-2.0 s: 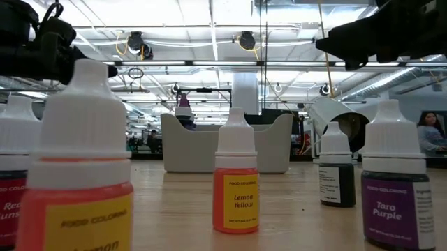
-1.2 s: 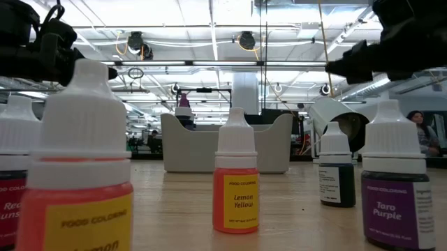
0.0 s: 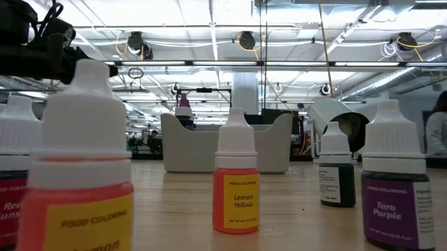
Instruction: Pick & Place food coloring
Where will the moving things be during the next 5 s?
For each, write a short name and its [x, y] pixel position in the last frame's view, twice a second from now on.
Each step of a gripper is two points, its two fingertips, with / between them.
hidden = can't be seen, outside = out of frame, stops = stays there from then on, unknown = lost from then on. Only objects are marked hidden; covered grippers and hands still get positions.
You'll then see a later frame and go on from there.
robot's right gripper: outside outside outside outside outside/[436, 27] outside/[431, 45] outside/[443, 53] outside/[437, 70] outside/[439, 69] outside/[442, 72] outside/[421, 71]

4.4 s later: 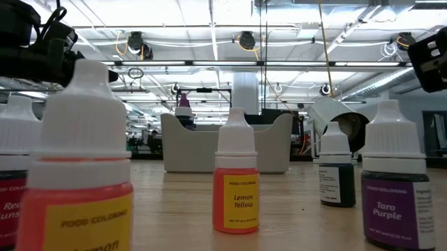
large blue food coloring bottle: hidden hidden [446, 120] [445, 118] [443, 114] [370, 75] [273, 42] [221, 75] [211, 106] [211, 116] [210, 119]
robot's right gripper: outside/[444, 64] outside/[421, 72] outside/[404, 89] outside/[395, 71] [445, 67]/[401, 77] [359, 38]/[341, 47] [253, 3]/[252, 9] [214, 55]/[216, 59] [206, 88]/[208, 90] [205, 95]/[208, 97] [206, 96]/[210, 97]

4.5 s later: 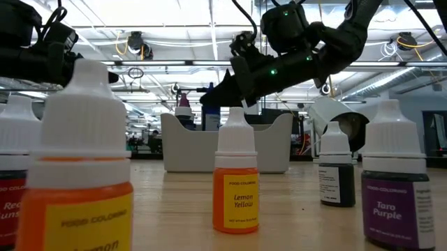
large blue food coloring bottle: [211, 116] [210, 119] [208, 122] [207, 126] [204, 133] stops
robot's right gripper: [205, 95]/[208, 97] [206, 96]/[210, 97] [204, 90]/[207, 92] [200, 110]/[204, 111] [198, 113]/[203, 114] [197, 96]/[203, 97] [228, 18]/[229, 24] outside [354, 38]/[354, 39] [380, 56]/[380, 56] [390, 76]/[390, 76]

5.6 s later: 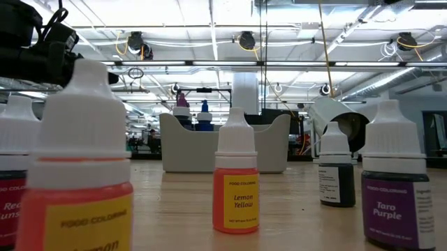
large green food coloring bottle: hidden hidden hidden hidden hidden hidden hidden hidden [390, 29] [293, 19] [221, 48]
robot's right gripper: outside outside outside outside outside outside outside outside outside outside [213, 41]/[214, 44]

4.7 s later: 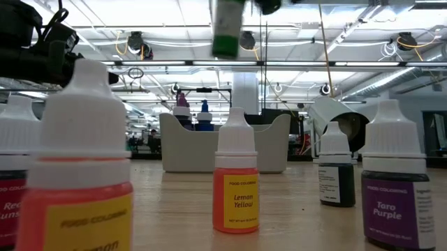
large blue food coloring bottle: [205, 134] [202, 133] [197, 133] [191, 133] hidden hidden hidden hidden hidden hidden hidden
large green food coloring bottle: [229, 13] [216, 72] [204, 121] [200, 131] [205, 132] stops
robot's left gripper: [119, 82]/[119, 81] [120, 81]/[119, 80] [120, 81]/[119, 80] [120, 81]/[119, 80] [120, 81]/[119, 80] [120, 83]/[119, 82] [120, 83]/[120, 82] [120, 83]/[119, 82] [120, 83]/[120, 82] [118, 45]/[117, 44] [126, 45]/[126, 45]
robot's right gripper: outside [206, 68]/[206, 70] [203, 103]/[204, 104] [201, 110]/[203, 111] [206, 68]/[208, 73] outside [319, 16]/[319, 16] [341, 33]/[341, 33] [342, 51]/[342, 51] [342, 54]/[342, 54] [344, 56]/[344, 56]

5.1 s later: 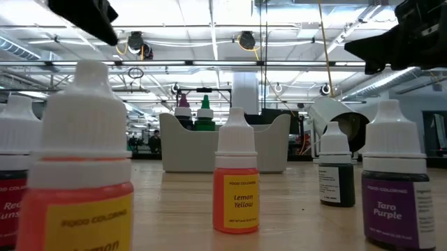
robot's left gripper: [114, 46]/[114, 46] outside outside outside outside outside outside outside outside outside [237, 73]/[236, 72]

